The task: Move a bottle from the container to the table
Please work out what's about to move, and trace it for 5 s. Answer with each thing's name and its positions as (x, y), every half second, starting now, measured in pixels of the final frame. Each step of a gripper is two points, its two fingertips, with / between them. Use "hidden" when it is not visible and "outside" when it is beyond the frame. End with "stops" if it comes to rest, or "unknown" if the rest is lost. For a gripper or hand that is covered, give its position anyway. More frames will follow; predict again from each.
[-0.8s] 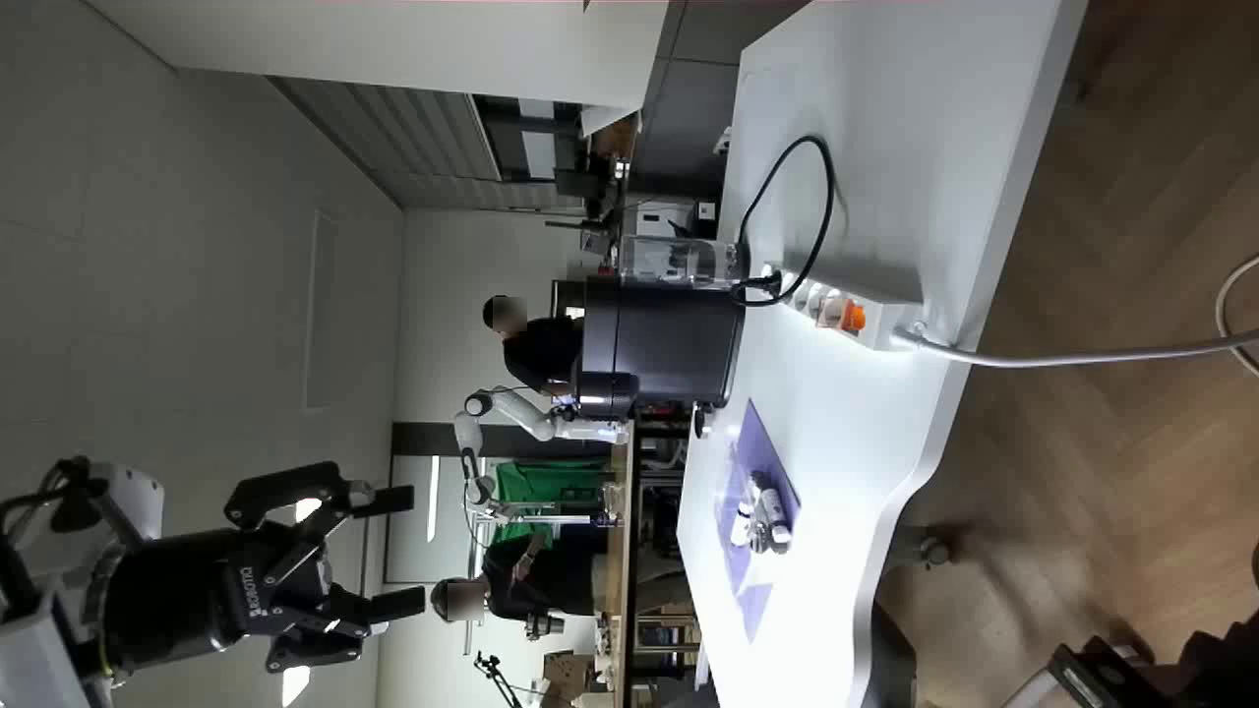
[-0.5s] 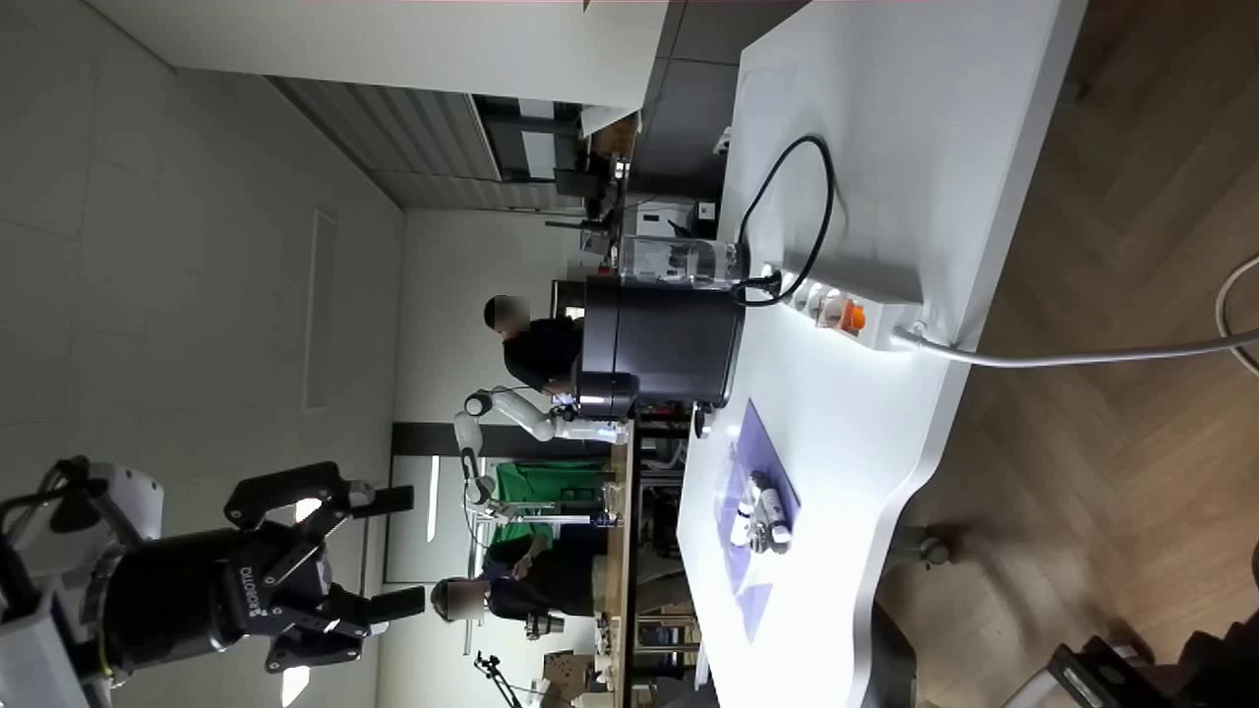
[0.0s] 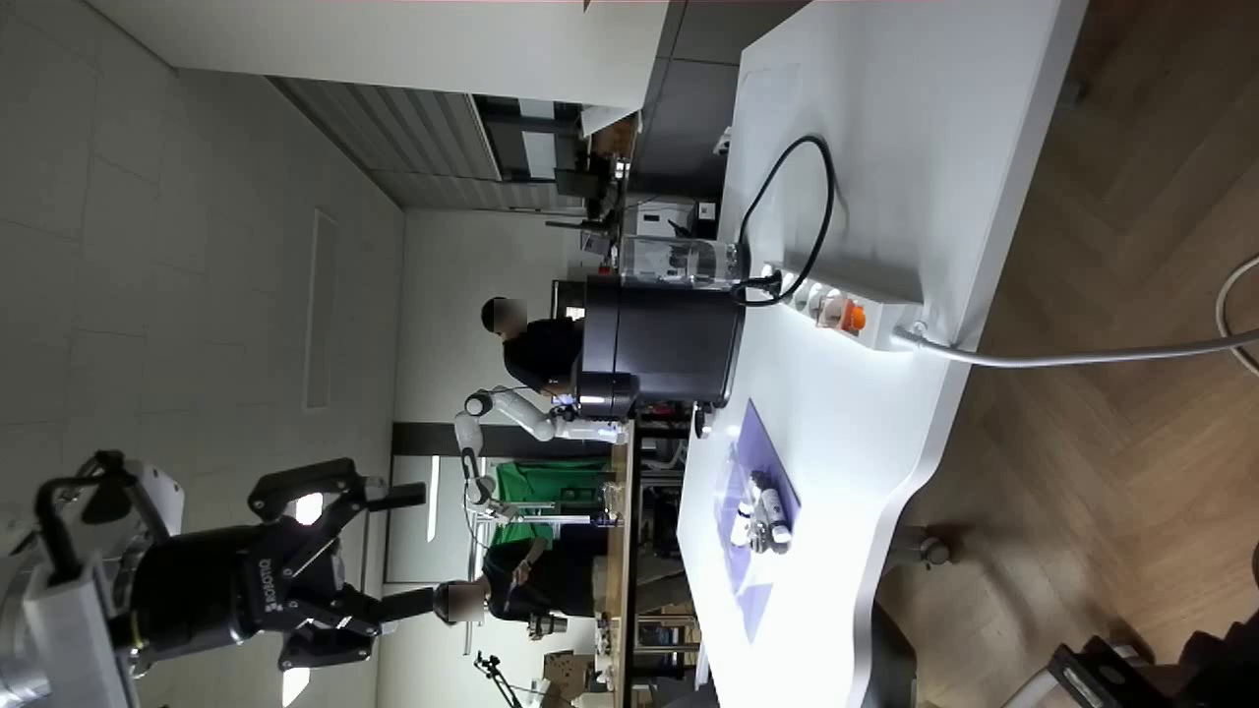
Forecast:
small white bottle: (742, 523) (742, 523) (742, 523) (742, 523) (742, 523) (742, 523) (742, 523) (742, 523) (742, 523) (739, 520) (705, 495)
gripper: (420, 492)/(430, 591) (523, 477)/(532, 564) (612, 512)/(628, 585) (614, 504)/(629, 576) (617, 505)/(633, 576) (656, 501)/(681, 553) (693, 500)/(720, 540) (710, 502)/(731, 537) (741, 518)/(751, 538) (745, 516)/(753, 531) (710, 488)/(716, 499)

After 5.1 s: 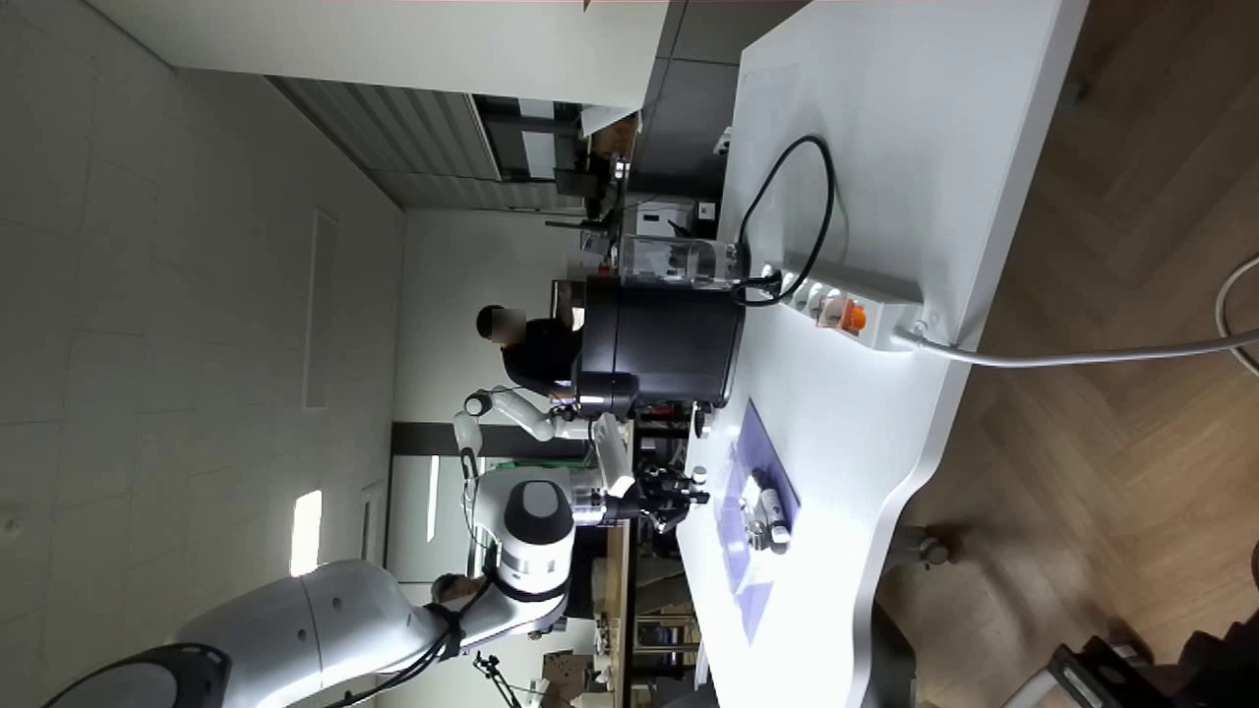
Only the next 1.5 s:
small white bottle: (696, 490) (695, 460) (723, 439) (735, 412)
gripper: (701, 483)/(707, 495) (682, 455)/(688, 466) (720, 430)/(727, 441) (715, 422)/(731, 449)

